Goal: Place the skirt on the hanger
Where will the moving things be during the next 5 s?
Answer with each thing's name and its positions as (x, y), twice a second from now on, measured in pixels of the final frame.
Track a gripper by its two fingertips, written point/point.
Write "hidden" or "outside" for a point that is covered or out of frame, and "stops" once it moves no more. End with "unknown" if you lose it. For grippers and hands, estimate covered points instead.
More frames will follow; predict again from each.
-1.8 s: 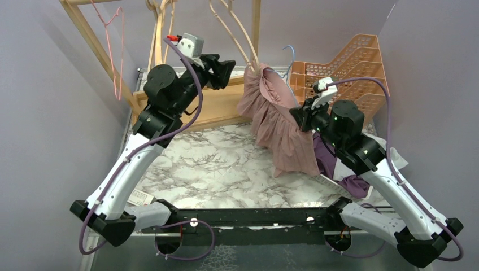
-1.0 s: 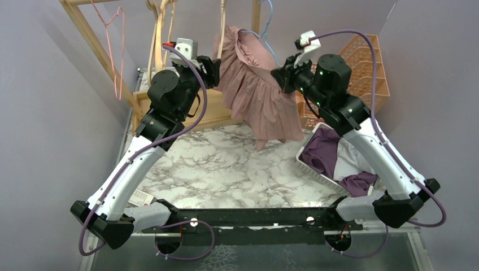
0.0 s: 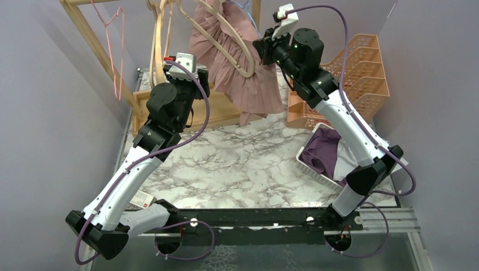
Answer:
purple pleated skirt: (332, 159) (332, 159) (332, 159) (332, 159) (332, 159) (331, 160) (330, 155) (328, 137) (303, 152) (279, 166) (274, 169)
white cloth: (367, 157) (367, 157) (367, 157) (367, 157) (367, 157) (367, 157) (368, 156) (371, 153) (364, 156) (356, 160) (355, 160)
robot's left gripper: (188, 68)/(206, 71) (188, 68)/(206, 71) (193, 73)/(220, 80) (199, 102)/(222, 110) (208, 131)/(227, 135) (210, 133)/(228, 135) (209, 131)/(228, 134) (210, 126)/(229, 128) (200, 121)/(220, 120) (194, 126)/(214, 124) (202, 133)/(221, 132)
robot's right gripper: (255, 41)/(255, 41) (248, 35)/(248, 35) (249, 46)/(261, 43) (294, 95)/(308, 94) (302, 149)/(321, 157) (314, 162)/(314, 162) (331, 119)/(331, 119) (344, 66)/(344, 66) (299, 49)/(299, 49) (264, 145)/(273, 140) (271, 124)/(286, 125)

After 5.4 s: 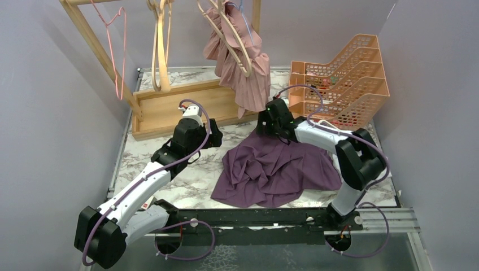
purple pleated skirt: (274, 169) (273, 170) (271, 171) (269, 172) (267, 172) (268, 171) (268, 171) (253, 163) (235, 153) (223, 146) (228, 145)
robot's left gripper: (202, 134)/(221, 133) (204, 136)/(223, 134) (218, 142)/(233, 138) (231, 148)/(243, 145) (241, 148)/(241, 148) (236, 144)/(236, 144) (234, 143)/(234, 143) (217, 124)/(218, 124) (181, 105)/(181, 105) (167, 108)/(167, 108) (163, 100)/(163, 100)
robot's right gripper: (257, 129)/(274, 132) (264, 146)/(264, 146) (240, 155)/(240, 155) (232, 157)/(232, 157) (246, 152)/(253, 149) (287, 124)/(304, 129) (294, 129)/(302, 131) (307, 111)/(307, 111) (290, 98)/(290, 98) (269, 106)/(269, 106) (266, 98)/(266, 98)

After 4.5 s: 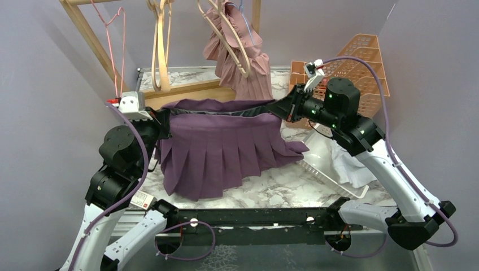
purple pleated skirt: (223, 146) (228, 145) (231, 150) (231, 158) (231, 166) stops
wooden hanger: (225, 35) (225, 35) (225, 35) (225, 35) (225, 35) (225, 35) (225, 35) (219, 31) (222, 36) (237, 84) (239, 127)
wooden hanger: (161, 41) (161, 41) (161, 41) (161, 41) (161, 41) (161, 41) (161, 41) (162, 41) (174, 40) (170, 37) (162, 37)
robot's left gripper: (166, 108)/(167, 108) (164, 101)/(164, 101) (201, 153)/(206, 152) (196, 148)/(207, 145) (190, 137)/(201, 136) (188, 125)/(200, 125) (189, 119)/(202, 120) (185, 108)/(198, 109) (177, 93)/(193, 93) (177, 88)/(204, 95) (216, 119)/(228, 144)
robot's right gripper: (269, 106)/(269, 106) (266, 98)/(266, 98) (272, 145)/(272, 145) (268, 139)/(278, 139) (269, 107)/(279, 104) (251, 66)/(262, 64) (236, 53)/(239, 52) (236, 46)/(237, 46) (244, 51)/(244, 51) (269, 104)/(270, 104) (281, 149)/(281, 148)

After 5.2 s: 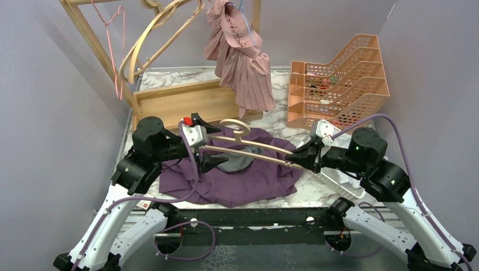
wooden hanger: (239, 147) (235, 159) (234, 154) (234, 151) (237, 152) (244, 152) (265, 151) (270, 157) (268, 157) (265, 153) (258, 150)
wooden hanger: (158, 37) (164, 41) (170, 41) (174, 38) (172, 40) (170, 41) (166, 42) (162, 42) stops
robot's left gripper: (222, 131)/(229, 157) (227, 154)/(228, 156) (226, 156)/(226, 156) (229, 151)/(229, 151) (230, 154)/(230, 154) (228, 145)/(230, 153) (206, 134)/(212, 137) (201, 154)/(207, 152) (199, 156)/(202, 155) (203, 151)/(203, 151) (211, 143)/(211, 143)
robot's right gripper: (285, 154)/(285, 154) (287, 163)/(287, 163) (272, 161)/(273, 142) (245, 154)/(243, 138) (238, 153)/(237, 145) (239, 149)/(239, 148) (266, 145)/(266, 145) (268, 155)/(268, 155) (264, 155)/(264, 155) (267, 147)/(267, 147) (258, 150)/(258, 149)

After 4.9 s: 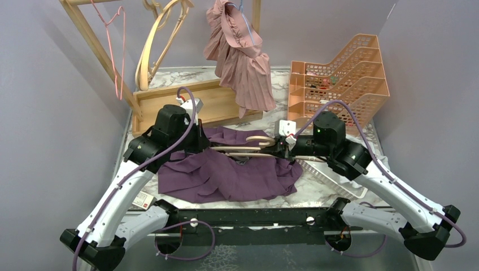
purple pleated skirt: (230, 166) (230, 166) (230, 166) (229, 167) (228, 168) (227, 168) (224, 161) (222, 155) stops
wooden hanger: (260, 150) (246, 152) (239, 151) (240, 152) (239, 150) (236, 147) (228, 124) (230, 114) (227, 117) (224, 124) (223, 135)
robot's left gripper: (210, 143)/(210, 143) (223, 147)/(223, 147) (223, 150)/(228, 153) (207, 128)/(222, 148) (222, 145)/(226, 160) (225, 152)/(225, 154) (217, 127)/(218, 128) (218, 117)/(219, 119) (215, 118)/(216, 120) (211, 126)/(212, 128) (210, 141)/(211, 143)
robot's right gripper: (259, 149)/(259, 149) (242, 150)/(242, 149) (234, 146)/(234, 146) (234, 148)/(234, 148) (233, 150)/(233, 150) (237, 154)/(236, 141) (266, 135)/(274, 125) (263, 131)/(274, 135) (258, 130)/(266, 137) (280, 138)/(280, 138) (293, 119)/(294, 119)

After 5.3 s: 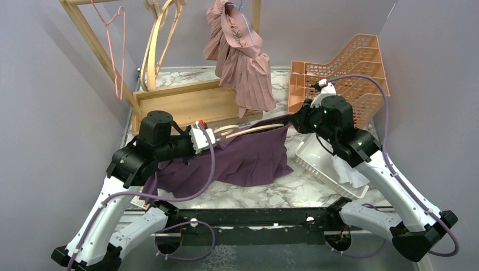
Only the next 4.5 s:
purple pleated skirt: (220, 158) (221, 153) (228, 160) (232, 161) (232, 159) (239, 150) (229, 148) stops
wooden hanger: (223, 137) (227, 133) (236, 144) (237, 146) (234, 145) (247, 138) (234, 125) (227, 121) (221, 118) (217, 116)
robot's left gripper: (210, 144)/(210, 146) (215, 140)/(216, 141) (222, 142)/(222, 144) (227, 152)/(227, 154) (225, 151)/(225, 152) (206, 133)/(210, 142) (196, 106)/(209, 131) (221, 106)/(230, 123) (220, 98)/(230, 110) (226, 95)/(232, 102)
robot's right gripper: (292, 116)/(292, 116) (271, 122)/(271, 122) (265, 127)/(267, 124) (260, 142)/(259, 130) (251, 146)/(250, 139) (261, 141)/(261, 139) (252, 130)/(252, 128) (239, 129)/(239, 128) (234, 128)/(234, 127) (232, 125)/(233, 124)

